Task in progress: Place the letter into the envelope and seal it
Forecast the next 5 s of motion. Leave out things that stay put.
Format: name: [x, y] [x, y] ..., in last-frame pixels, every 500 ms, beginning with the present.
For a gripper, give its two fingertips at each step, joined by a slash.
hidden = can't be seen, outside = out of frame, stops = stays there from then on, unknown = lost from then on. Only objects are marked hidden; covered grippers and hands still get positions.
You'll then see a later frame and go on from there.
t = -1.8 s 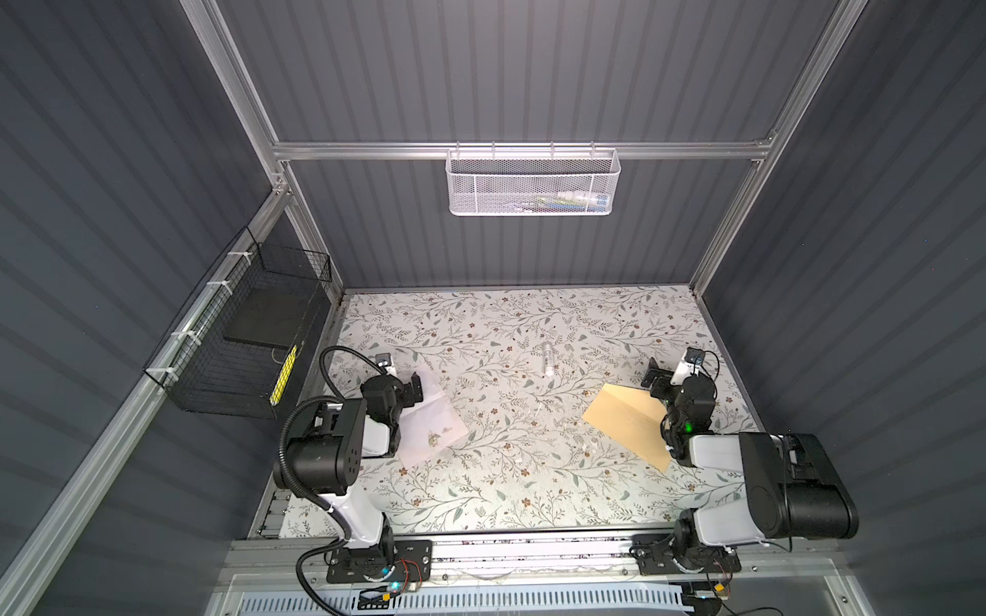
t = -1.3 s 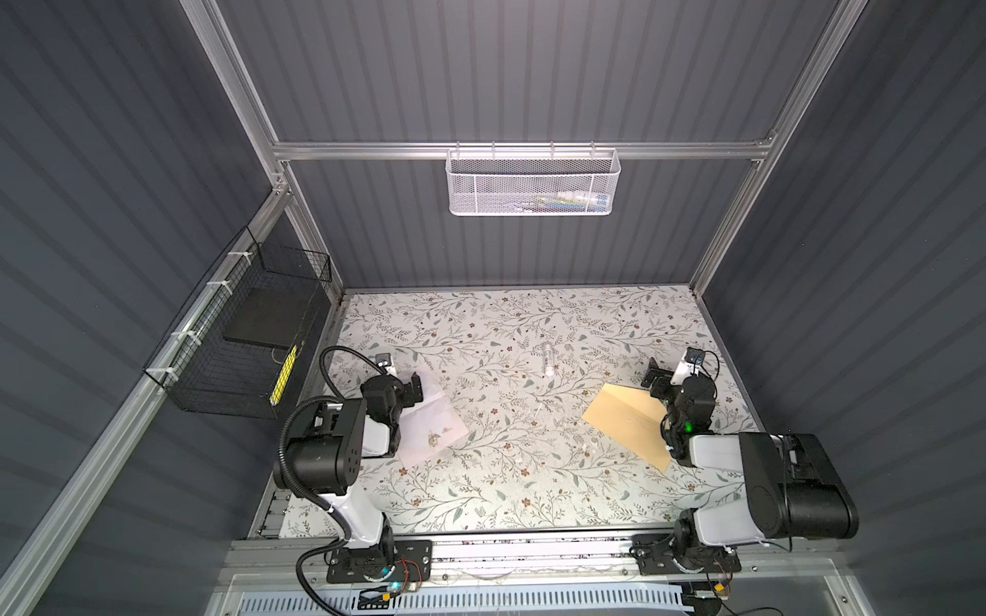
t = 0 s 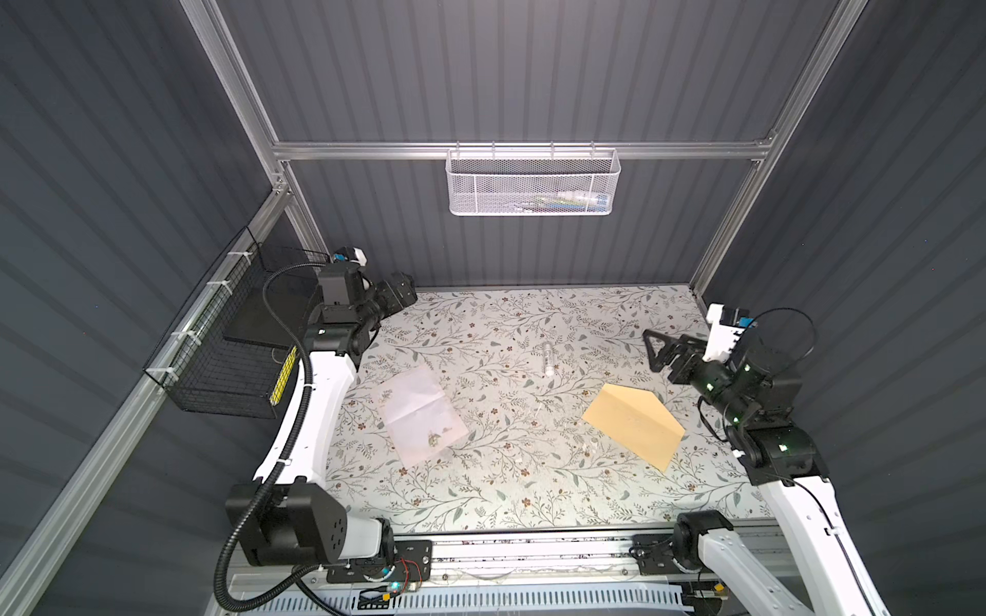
white paper letter: [424, 416] [424, 416] [424, 416] [438, 425] [493, 443] [519, 447] [519, 447] [517, 446] [514, 443] [503, 442] [494, 443]
robot's left gripper: [380, 298]/[414, 282] [378, 409]/[414, 388] [395, 402]/[426, 382] [419, 416]/[443, 392] [486, 451]/[505, 421] [528, 433]/[549, 403] [501, 399]/[520, 388] [493, 427]/[503, 424] stops
robot's right gripper: [642, 335]/[676, 338] [574, 426]/[598, 434] [533, 437]/[558, 446] [512, 425]/[535, 441] [547, 439]/[568, 459] [562, 446]/[583, 468] [557, 443]/[576, 463] [547, 436]/[565, 456] [537, 423]/[552, 437] [517, 422]/[533, 433] [499, 419]/[515, 431]

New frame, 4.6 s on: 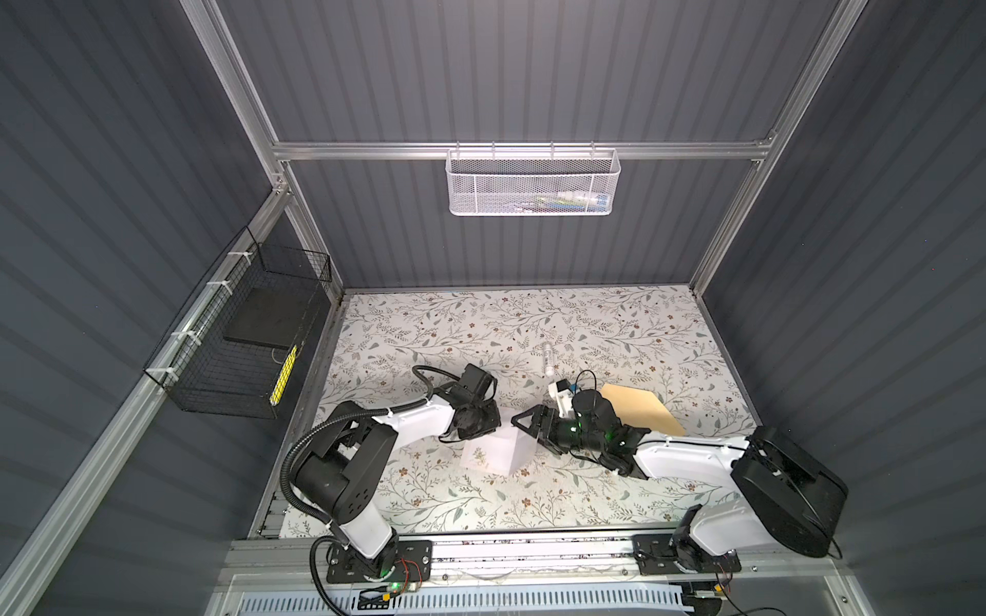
white paper letter: [499, 442] [492, 443] [490, 444] [480, 446] [468, 445] [467, 443] [462, 441] stops
robot's left gripper: [493, 428]/[497, 427] [496, 427]/[499, 426] [494, 426]/[501, 423] [460, 432]/[495, 420] [426, 423]/[460, 404] [419, 447]/[434, 438] [432, 449]/[433, 449] [438, 446]/[438, 446] [420, 447]/[428, 444] [433, 426]/[441, 420] [456, 459]/[458, 457]
robot's right gripper: [512, 420]/[527, 431] [497, 419]/[514, 432] [493, 417]/[508, 430] [484, 420]/[496, 431] [494, 426]/[509, 439] [496, 434]/[509, 441] [472, 423]/[487, 429] [461, 430]/[478, 438] [458, 428]/[478, 438] [460, 425]/[480, 436] [476, 431]/[484, 436]

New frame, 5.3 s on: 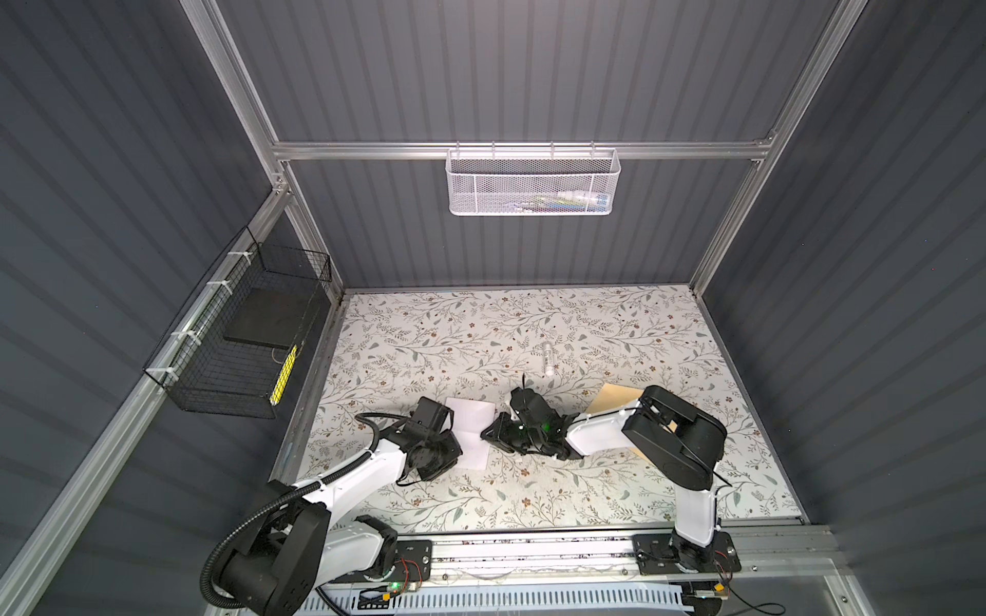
robot's right gripper: [481, 433]/[485, 436] [486, 413]/[489, 415] [491, 391]/[494, 394] [483, 436]/[487, 437] [484, 458]/[487, 459] [464, 474]/[468, 475] [494, 443]/[514, 449] [499, 435]/[527, 431] [506, 423]/[531, 423] [500, 421]/[516, 428] [510, 418]/[513, 420]

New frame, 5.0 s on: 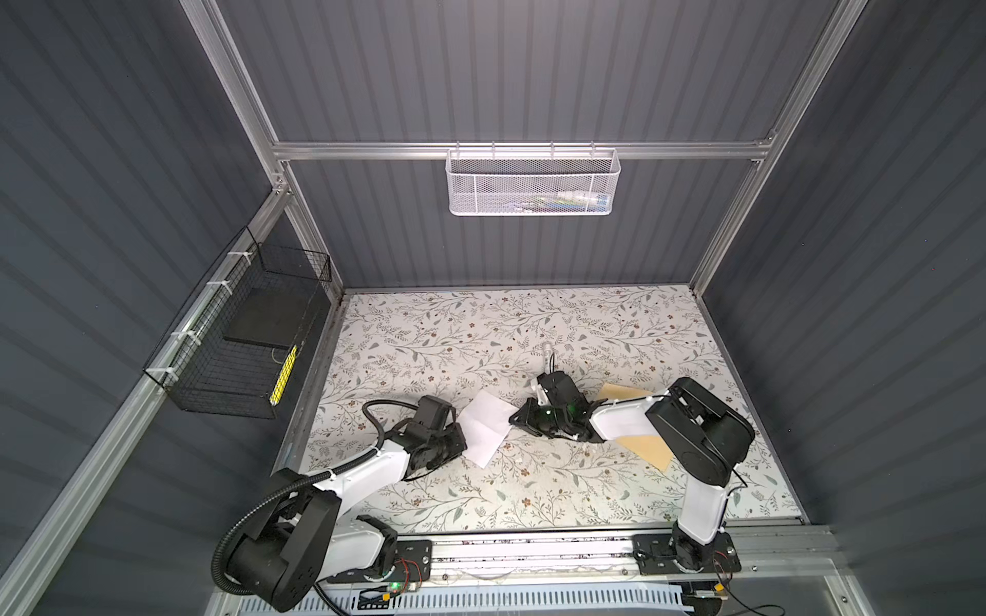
white paper letter: [484, 428] [499, 427] [502, 428] [502, 427] [495, 430] [484, 446] [484, 457] [496, 445] stops
robot's left gripper: [461, 445]/[461, 445] [458, 436]/[470, 429] [492, 421]/[497, 418] [500, 423]/[501, 422] [497, 424]/[497, 424] [485, 422]/[493, 417] [463, 447]/[473, 441] [477, 458]/[481, 455] [484, 449]/[485, 448] stops
robot's right gripper: [510, 418]/[513, 420] [528, 425]/[528, 425] [533, 429]/[533, 429] [527, 426]/[528, 427] [502, 435]/[502, 434] [505, 453]/[506, 453] [513, 446]/[513, 446] [525, 443]/[525, 443] [517, 451]/[517, 451] [492, 468]/[492, 468] [485, 472]/[485, 472]

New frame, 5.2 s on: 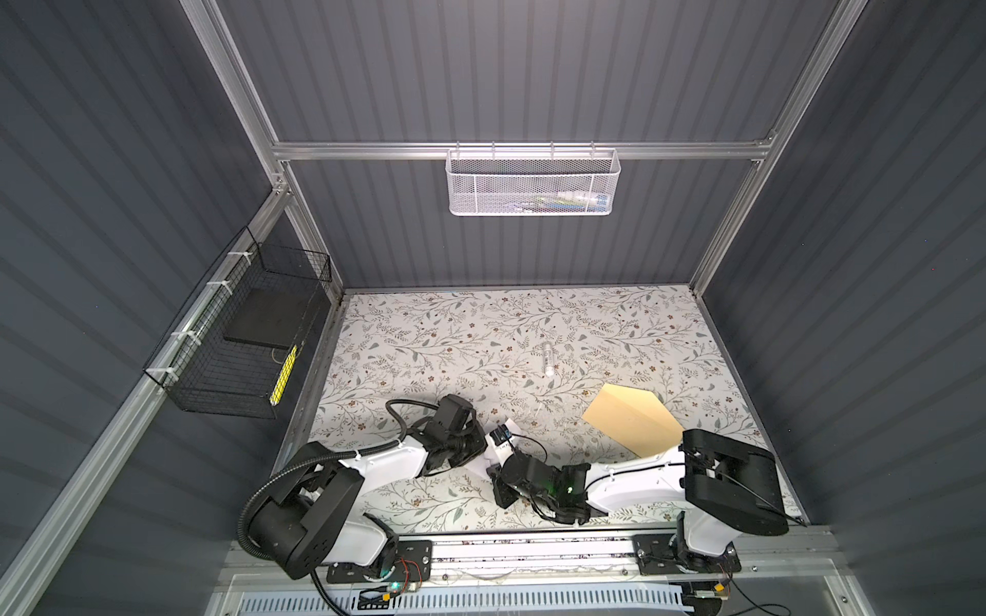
white paper letter: [493, 453] [472, 474] [477, 468] [487, 461] [488, 463] [479, 471] [470, 476] stops
robot's left gripper: [485, 444]/[487, 442] [467, 446]/[473, 443] [453, 444]/[464, 436] [459, 481]/[466, 475] [463, 474]/[466, 472] [465, 470]/[468, 468] [466, 466]/[468, 464] [466, 464]/[469, 462] [458, 460]/[470, 450] [430, 466]/[445, 455] [441, 484]/[441, 484]
robot's right gripper: [485, 470]/[485, 470] [492, 465]/[492, 465] [505, 459]/[505, 459] [515, 456]/[515, 456] [507, 458]/[507, 458] [476, 477]/[476, 477] [463, 499]/[464, 499] [461, 493]/[461, 493] stops

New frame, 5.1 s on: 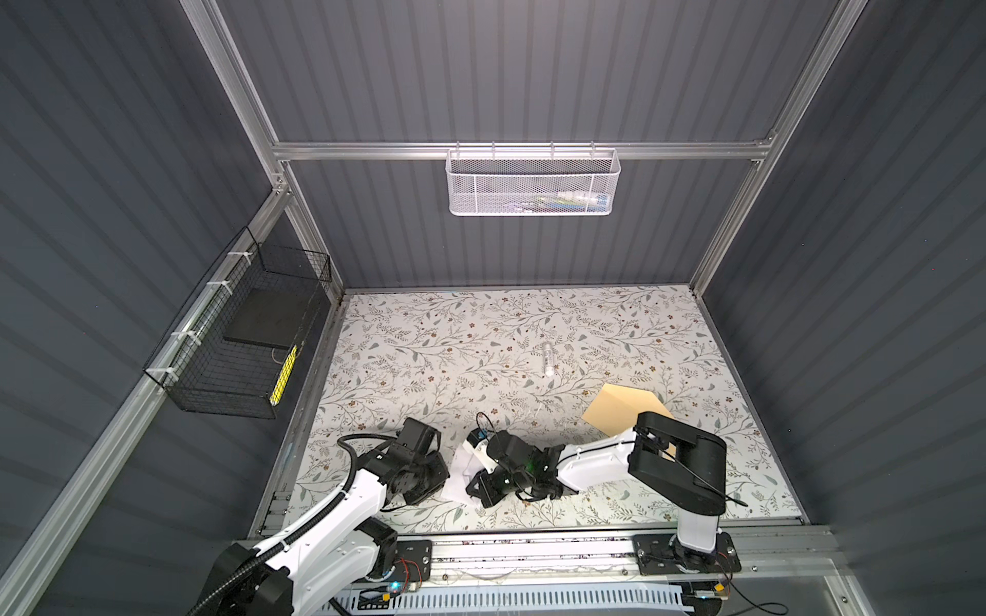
robot's right gripper: [465, 490]/[466, 490] [457, 501]/[458, 501] [454, 504]/[455, 503] [452, 500]/[452, 500] [446, 503]/[452, 499] [446, 502]/[452, 498] [446, 503]/[452, 499] [445, 503]/[452, 499] [457, 487]/[472, 481] [489, 461]/[508, 465] [491, 466]/[501, 470]

